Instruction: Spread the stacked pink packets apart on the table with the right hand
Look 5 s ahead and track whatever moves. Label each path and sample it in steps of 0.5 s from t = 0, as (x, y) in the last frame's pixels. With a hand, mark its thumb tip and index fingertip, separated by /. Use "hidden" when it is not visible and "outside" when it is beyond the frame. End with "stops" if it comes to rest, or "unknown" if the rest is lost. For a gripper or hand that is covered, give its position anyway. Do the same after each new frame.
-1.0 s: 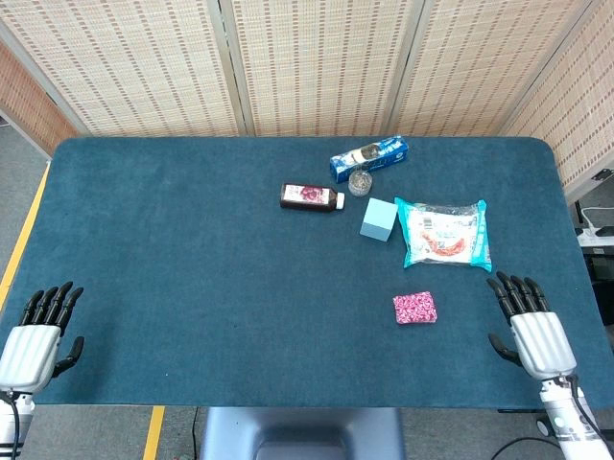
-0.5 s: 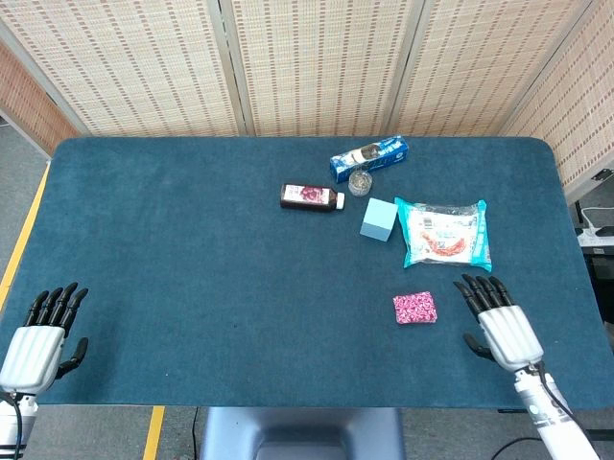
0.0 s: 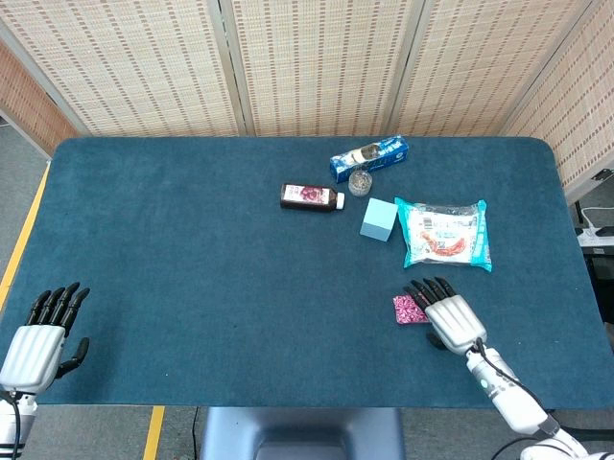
pink patterned packet: (414, 308) (414, 308) (414, 308) (414, 308) (415, 308) (415, 308) (414, 308) (389, 311) (358, 335) stops
right robot hand: (428, 334)/(405, 287) (423, 329)/(402, 289) (420, 327)/(401, 290) (418, 326)/(402, 292) (417, 324)/(403, 292) (415, 324)/(403, 292) (414, 322)/(403, 289) (390, 327)/(376, 293) (361, 349)/(342, 320) (385, 342)/(358, 300) (429, 330)/(407, 284)

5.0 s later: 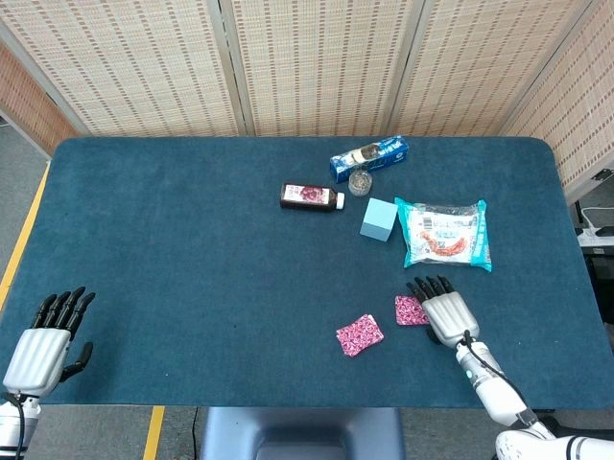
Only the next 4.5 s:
pink patterned packet: (415, 310) (415, 310) (415, 311) (415, 312) (414, 311) (410, 308) (379, 305) (351, 299) stops
right robot hand: (429, 330)/(407, 284) (421, 329)/(404, 290) (420, 329)/(406, 293) (420, 328)/(406, 294) (418, 327)/(406, 293) (417, 323)/(406, 287) (390, 322)/(377, 286) (364, 313)/(351, 278) (363, 310)/(349, 272) (386, 306)/(366, 258)

